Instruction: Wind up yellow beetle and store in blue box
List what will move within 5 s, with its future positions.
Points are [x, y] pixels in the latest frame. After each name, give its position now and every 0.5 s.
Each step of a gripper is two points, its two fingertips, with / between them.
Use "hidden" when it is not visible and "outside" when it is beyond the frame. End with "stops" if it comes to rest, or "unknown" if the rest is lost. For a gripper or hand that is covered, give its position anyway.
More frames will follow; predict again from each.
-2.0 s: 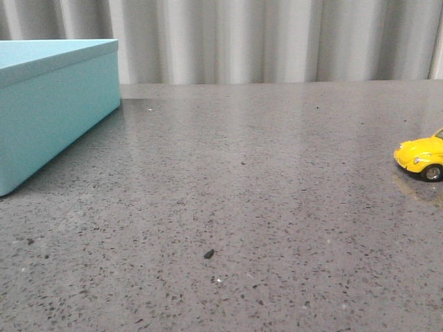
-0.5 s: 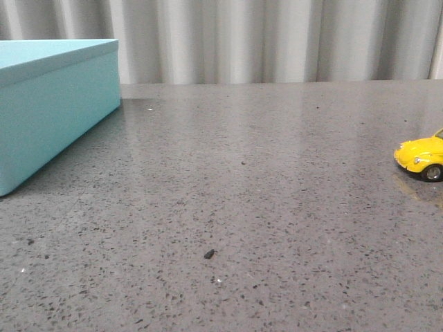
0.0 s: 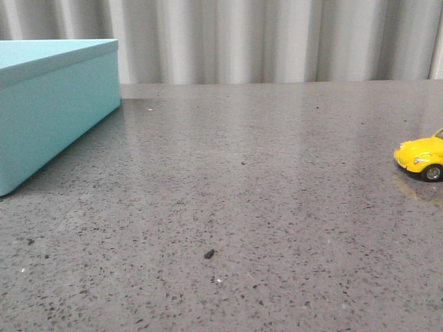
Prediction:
robot's right gripper: outside outside outside outside outside outside outside [425, 103]/[425, 103] [416, 118]/[416, 118] [419, 117]/[419, 117] [417, 125]/[417, 125]

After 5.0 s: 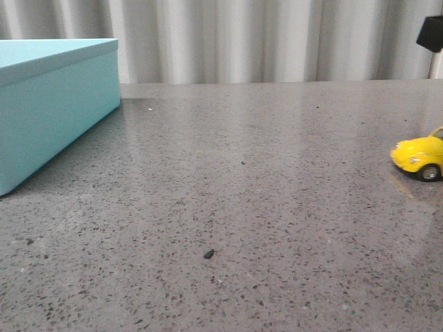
yellow toy beetle car: [422, 156] [420, 156] [419, 156] [432, 154] [431, 151] [415, 150] [267, 155] [157, 157] [147, 158] stops
robot's left gripper: outside outside outside outside outside outside outside outside [139, 35]/[138, 52] [167, 104]/[164, 128] [167, 132]/[167, 155]
robot's right gripper: [417, 125]/[417, 125] [416, 129]/[416, 129] [415, 133]/[415, 133] [425, 133]/[426, 133] outside outside outside outside outside outside outside

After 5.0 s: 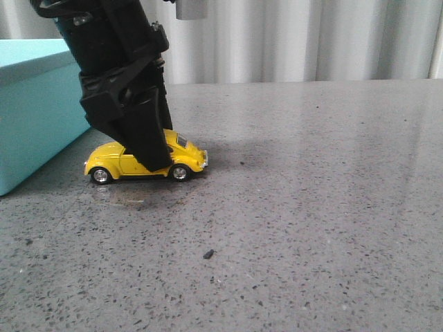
yellow toy beetle car: [146, 157] [145, 156] [147, 3] hidden hidden hidden hidden hidden hidden hidden hidden
robot's left gripper: [167, 132]/[167, 155] [168, 142]/[168, 158] outside/[181, 9] [27, 0]/[41, 4] [12, 105]/[28, 108] outside/[24, 45] outside outside outside outside outside

